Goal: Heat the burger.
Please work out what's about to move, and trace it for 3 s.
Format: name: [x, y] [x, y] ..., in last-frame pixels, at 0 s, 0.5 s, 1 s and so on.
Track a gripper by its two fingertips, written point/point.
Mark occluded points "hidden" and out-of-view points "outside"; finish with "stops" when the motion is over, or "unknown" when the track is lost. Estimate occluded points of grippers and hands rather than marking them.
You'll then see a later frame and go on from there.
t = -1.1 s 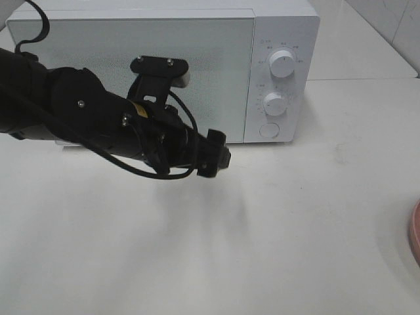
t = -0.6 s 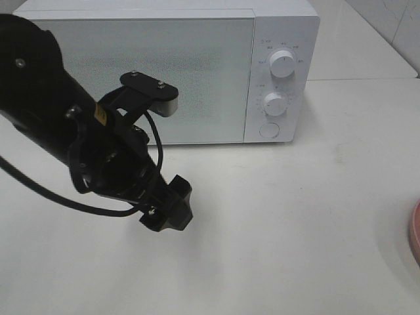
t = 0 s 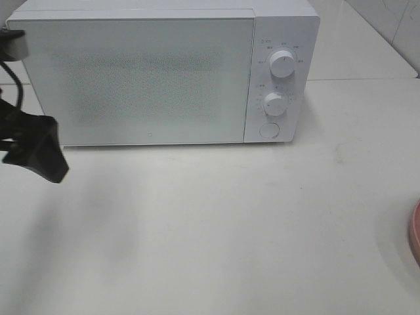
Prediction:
black robot gripper: [68, 171]/[62, 182] [4, 156]/[1, 163] outside outside outside outside outside

